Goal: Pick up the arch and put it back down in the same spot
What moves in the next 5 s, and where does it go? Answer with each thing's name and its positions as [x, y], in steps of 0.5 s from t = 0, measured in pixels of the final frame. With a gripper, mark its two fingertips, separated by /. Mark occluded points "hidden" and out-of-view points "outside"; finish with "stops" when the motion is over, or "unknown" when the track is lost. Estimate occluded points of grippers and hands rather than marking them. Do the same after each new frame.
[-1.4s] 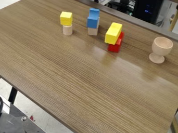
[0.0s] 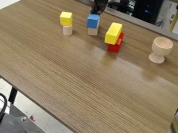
blue arch block: [93, 18] [93, 18] [93, 18] [93, 18] [93, 18] [92, 17] [92, 14] [97, 6] [96, 8] [94, 10] [95, 12]
black robot gripper: [94, 13]/[91, 8] [96, 20]/[92, 13] [97, 24]/[92, 16] [97, 22]/[92, 16] [95, 22]/[92, 16] [94, 22]/[91, 15] [93, 19]/[90, 12] [99, 12]/[95, 6] [98, 14]/[95, 8] [96, 16]/[92, 10] [97, 18]/[93, 12]

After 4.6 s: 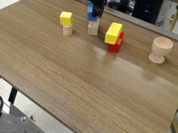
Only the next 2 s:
blue arch block: [93, 11] [95, 13] [97, 14] [97, 16] [96, 17]
black robot gripper: [95, 17]/[92, 10] [97, 18]/[94, 12] [98, 20]/[95, 14] [99, 21]/[95, 15] [98, 23]/[95, 17]

